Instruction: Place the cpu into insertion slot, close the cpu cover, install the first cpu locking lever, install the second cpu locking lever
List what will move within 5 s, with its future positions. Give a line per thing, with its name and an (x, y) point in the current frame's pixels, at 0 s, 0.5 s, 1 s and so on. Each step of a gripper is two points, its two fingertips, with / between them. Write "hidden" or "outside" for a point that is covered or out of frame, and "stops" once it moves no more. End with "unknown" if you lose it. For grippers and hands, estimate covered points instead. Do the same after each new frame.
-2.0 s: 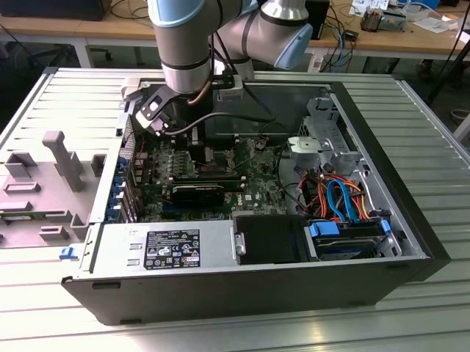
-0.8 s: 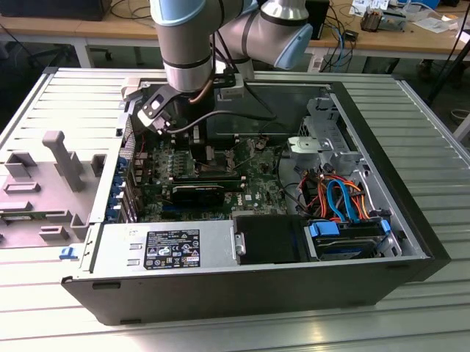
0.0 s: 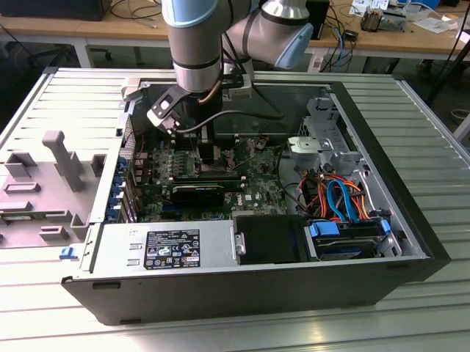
gripper: (209, 163)/(208, 148) (211, 165)/(210, 150) (212, 168)/(211, 153) stops

